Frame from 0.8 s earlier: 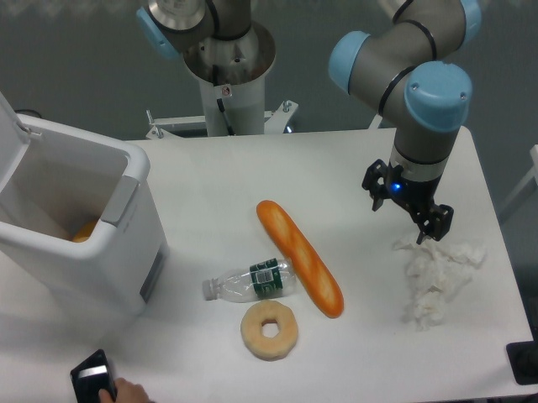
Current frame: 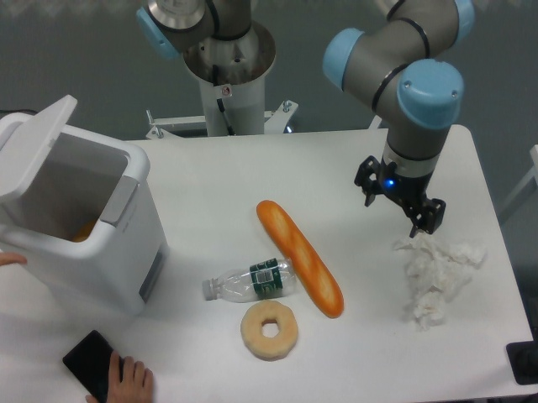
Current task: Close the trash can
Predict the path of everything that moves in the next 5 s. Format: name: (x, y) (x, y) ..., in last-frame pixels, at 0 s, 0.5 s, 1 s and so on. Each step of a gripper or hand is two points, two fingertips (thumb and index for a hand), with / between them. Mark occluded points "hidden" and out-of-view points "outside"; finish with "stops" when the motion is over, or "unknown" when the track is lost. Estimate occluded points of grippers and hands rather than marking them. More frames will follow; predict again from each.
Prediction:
white trash can lid: (30, 149) (52, 173) (57, 179) (57, 180) (56, 180) (27, 157) (5, 139) stops
black smartphone: (97, 368) (97, 368) (97, 368) (97, 368) (97, 368) (97, 368) (97, 368) (85, 371) (69, 377) (58, 382) (58, 382)
human hand on the left: (26, 260)/(0, 231) (31, 255)/(26, 217) (38, 258)/(37, 210) (41, 257)/(35, 202) (37, 244)/(13, 191) outside outside outside outside outside outside
human hand on the right: (87, 396)/(114, 353) (100, 355)/(133, 319) (96, 268)/(142, 243) (97, 200)/(147, 182) (116, 196)/(146, 178) (120, 213)/(147, 194) (99, 325)/(135, 289) (88, 395)/(113, 354) outside outside outside
gripper: (410, 233)/(368, 204) (381, 206)/(337, 183) (334, 198)/(290, 175) (274, 185)/(226, 163) (214, 171)/(166, 149) (209, 167)/(159, 145) (208, 163)/(158, 141) (140, 135)/(89, 110) (55, 105)/(10, 72) (23, 94)/outside (4, 103)/outside

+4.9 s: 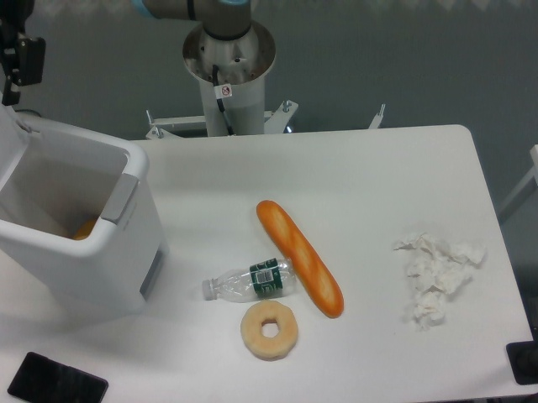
white trash can lid: (5, 140) (6, 134) (6, 127) (11, 128) (29, 154) (48, 172) (55, 179) stops
gripper: (5, 103)/outside outside (9, 113)/outside (60, 124)/(3, 96) (110, 150)/(52, 125) (141, 188)/(85, 166) (147, 204)/(93, 180) (152, 213)/(98, 190) (152, 218)/(98, 195) (153, 213)/(96, 191) (301, 190)/(241, 178)

